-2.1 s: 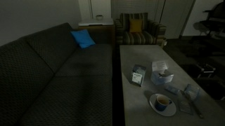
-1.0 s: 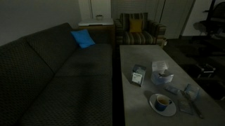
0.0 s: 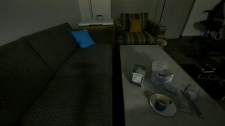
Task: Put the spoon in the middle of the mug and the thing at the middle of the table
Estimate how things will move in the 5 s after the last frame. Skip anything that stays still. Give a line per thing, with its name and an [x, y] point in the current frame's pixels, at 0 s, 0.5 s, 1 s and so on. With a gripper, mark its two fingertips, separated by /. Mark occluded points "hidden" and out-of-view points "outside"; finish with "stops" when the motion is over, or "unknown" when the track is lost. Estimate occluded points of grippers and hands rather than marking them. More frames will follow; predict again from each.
gripper: outside outside outside/[224, 105] [223, 103]/[207, 105] [222, 116]/[205, 117] [222, 116]/[206, 118] [214, 112]/[199, 117] [210, 111]/[197, 114] [204, 111]/[194, 113] stops

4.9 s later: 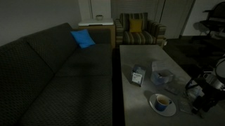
metal spoon: [192, 104] [192, 104] [192, 104] [192, 104] [193, 104] [196, 105] [202, 107] [205, 107] [207, 105] [207, 99] [200, 91]
gripper: [203, 111]/[194, 113] [203, 111]/[197, 112] [199, 111]/[198, 111] [199, 111]/[197, 111] [199, 111]/[197, 111] [204, 113]/[202, 113] [213, 117]/[212, 118] [214, 115]/[212, 116] [218, 113]/[217, 115] [219, 106]/[218, 107] [209, 98]/[208, 100]

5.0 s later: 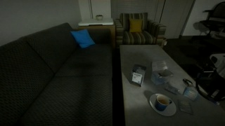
metal spoon: [200, 91] [195, 87] [191, 82] [189, 86] [188, 90] [186, 96] [180, 95] [173, 93] [170, 91] [169, 93] [168, 93]
gripper: [209, 98]/[208, 100] [197, 88]/[197, 90] [198, 87]/[197, 89] [196, 91]/[196, 93] [197, 92]/[198, 95] [193, 98]/[194, 100] [185, 97]/[185, 98] [177, 94]/[177, 95] [175, 93]/[176, 95] [174, 94]/[174, 96] [174, 95]/[175, 97]

